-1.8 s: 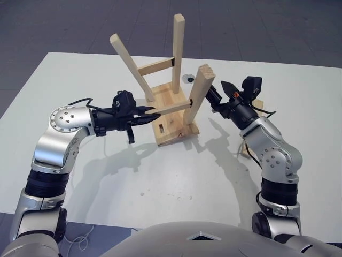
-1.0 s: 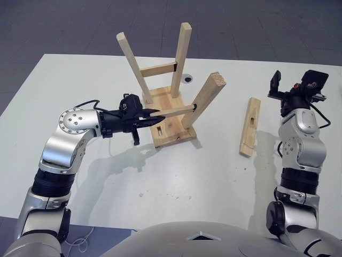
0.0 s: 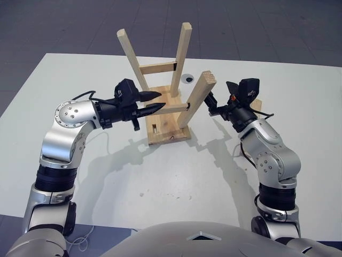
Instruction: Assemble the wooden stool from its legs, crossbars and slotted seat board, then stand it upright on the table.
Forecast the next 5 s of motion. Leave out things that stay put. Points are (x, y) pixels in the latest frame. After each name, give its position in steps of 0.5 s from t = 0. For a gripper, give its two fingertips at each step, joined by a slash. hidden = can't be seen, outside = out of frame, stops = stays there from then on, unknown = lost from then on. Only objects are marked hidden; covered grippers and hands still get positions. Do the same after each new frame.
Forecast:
wooden stool frame: (170, 95) (170, 95) (169, 95) (169, 95) (169, 95) (169, 95) (169, 95) (169, 95) (169, 95) (162, 98) (159, 99)
slotted wooden leg: (251, 127) (251, 127) (250, 127) (256, 127) (277, 52) (224, 2) (213, 15) (207, 18) hidden (65, 47) (85, 76)
left gripper: (162, 94)/(166, 103) (142, 30)/(160, 49) (99, 10)/(130, 8) (98, 19)/(130, 18) (113, 2)/(137, 0) (157, 0)/(192, 0) (162, 0)/(194, 0) (164, 0)/(188, 0) outside (10, 0)/(26, 0) (56, 39)/(68, 38)
right gripper: (204, 87)/(226, 81) (219, 73)/(245, 74) (240, 125)/(267, 125) (251, 128)/(265, 127) (267, 65)/(286, 66) (215, 25)/(250, 11) (205, 38)/(232, 20) (201, 43)/(224, 22) (223, 44)/(255, 23) (208, 79)/(239, 57) (201, 90)/(215, 60)

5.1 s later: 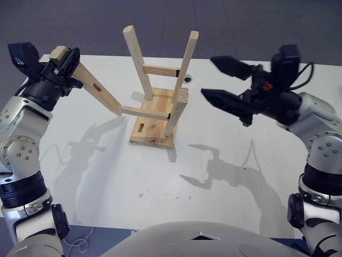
wooden stool frame: (159, 100) (159, 100) (159, 100) (172, 98) (181, 100) (180, 100) (180, 100) (180, 100) (181, 100) stops
slotted wooden leg: (90, 83) (103, 75) (123, 83) (126, 87) (121, 94) (137, 95) (134, 94) (137, 94) stops
left gripper: (67, 49)/(79, 48) (82, 41)/(93, 40) (107, 48)/(117, 48) (110, 51)/(120, 51) (100, 61)/(110, 60) (122, 60)/(131, 59) (122, 59)/(131, 60) (127, 60)/(136, 61) (128, 59)/(137, 60) stops
right gripper: (201, 90)/(211, 59) (177, 110)/(184, 88) (175, 106)/(181, 92) (182, 111)/(191, 99) (191, 107)/(201, 96) (190, 107)/(201, 96) (189, 106)/(200, 96) (188, 105)/(200, 95) (188, 108)/(200, 96) (196, 86)/(207, 73) (188, 58)/(202, 44)

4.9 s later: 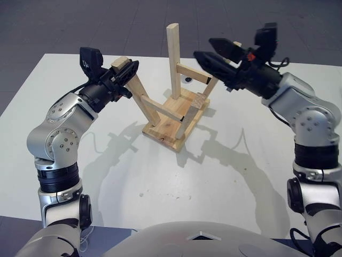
slotted wooden leg: (138, 94) (140, 95) (142, 97) (141, 98) (139, 98) (139, 98) (140, 99) stops
left gripper: (129, 59)/(139, 61) (132, 61)/(142, 63) (133, 62)/(142, 65) (132, 63)/(141, 65) (130, 64)/(139, 66) (132, 66)/(141, 68) (133, 67)/(142, 70) (133, 69)/(142, 71) (135, 70)/(144, 72) (135, 70)/(144, 72) (134, 72)/(145, 77)
right gripper: (193, 53)/(208, 40) (168, 74)/(180, 57) (157, 90)/(167, 71) (158, 92)/(168, 72) (176, 81)/(192, 63) (178, 84)/(194, 65) (165, 93)/(179, 73) (155, 91)/(165, 71) (154, 94)/(163, 79) (156, 109)/(162, 93) (169, 93)/(178, 79)

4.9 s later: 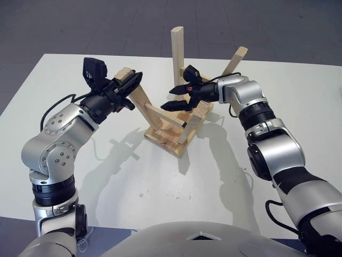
wooden stool frame: (186, 103) (189, 105) (191, 106) (191, 106) (196, 108) (200, 109) (200, 109) (199, 107) (198, 113) (197, 120) (196, 125)
slotted wooden leg: (141, 100) (146, 103) (148, 106) (149, 106) (159, 115) (167, 121) (168, 122) (168, 118) (165, 125) (162, 133) (160, 139)
left gripper: (134, 70)/(143, 73) (137, 83)/(155, 92) (126, 52)/(145, 52) (118, 66)/(140, 70) (130, 98)/(154, 109) (142, 103)/(165, 117) (105, 86)/(138, 86) (131, 87)/(162, 98) (126, 91)/(157, 100) (120, 96)/(153, 101) (102, 73)/(138, 74)
right gripper: (160, 107)/(169, 92) (202, 39)/(216, 26) (250, 26)/(264, 20) (256, 87)/(269, 87) (236, 126)/(255, 123) (225, 110)/(252, 108) (274, 100)/(309, 103) (226, 116)/(258, 112) (233, 104)/(265, 101) (239, 91)/(273, 90) (266, 50)/(299, 55)

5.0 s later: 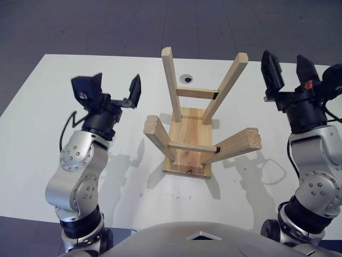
wooden stool frame: (196, 125) (196, 125) (196, 125) (194, 124) (192, 122) (191, 122) (191, 122) (188, 116) (181, 105) (174, 94) (170, 89)
slotted wooden leg: (160, 139) (160, 139) (160, 139) (157, 140) (156, 140) (155, 140) (156, 139) (159, 132) (162, 121) (166, 109) (167, 105)
left gripper: (102, 73)/(138, 74) (153, 56)/(191, 70) (173, 44)/(213, 64) (167, 56)/(206, 76) (136, 40)/(173, 41) (137, 42)/(175, 47) (150, 54)/(190, 66) (143, 49)/(183, 58) (131, 44)/(171, 49) (120, 39)/(158, 40) (121, 29)/(159, 29)
right gripper: (266, 50)/(299, 55) (240, 74)/(253, 65) (232, 76)/(243, 70) (221, 85)/(238, 75) (252, 58)/(267, 55) (272, 37)/(285, 44) (258, 57)/(276, 63) (238, 80)/(259, 82) (217, 101)/(238, 96) (196, 122)/(217, 109) (187, 130)/(209, 114)

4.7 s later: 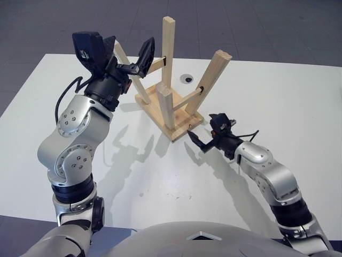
wooden stool frame: (171, 89) (169, 89) (168, 89) (167, 88) (167, 88) (167, 88) (170, 88) (184, 92) (193, 91) (196, 88) (196, 88)
slotted wooden leg: (167, 105) (167, 105) (168, 106) (169, 106) (169, 106) (169, 106) (178, 105) (210, 108) (227, 105) (232, 102) (231, 101)
left gripper: (115, 36)/(153, 37) (124, 23)/(163, 24) (134, 10)/(172, 11) (139, 0)/(177, 0) (130, 0)/(165, 0) (136, 1)/(170, 0) (135, 3)/(168, 0) (134, 1)/(167, 0) (112, 6)/(135, 8) (114, 48)/(130, 60) (142, 82)/(153, 103)
right gripper: (188, 131)/(209, 115) (187, 130)/(209, 113) (186, 129)/(208, 112) (183, 123)/(204, 106) (168, 102)/(184, 87) (153, 101)/(171, 83) (169, 96)/(180, 85) (210, 102)/(222, 90) (233, 99)/(245, 86) (243, 97)/(251, 81) (240, 114)/(247, 96)

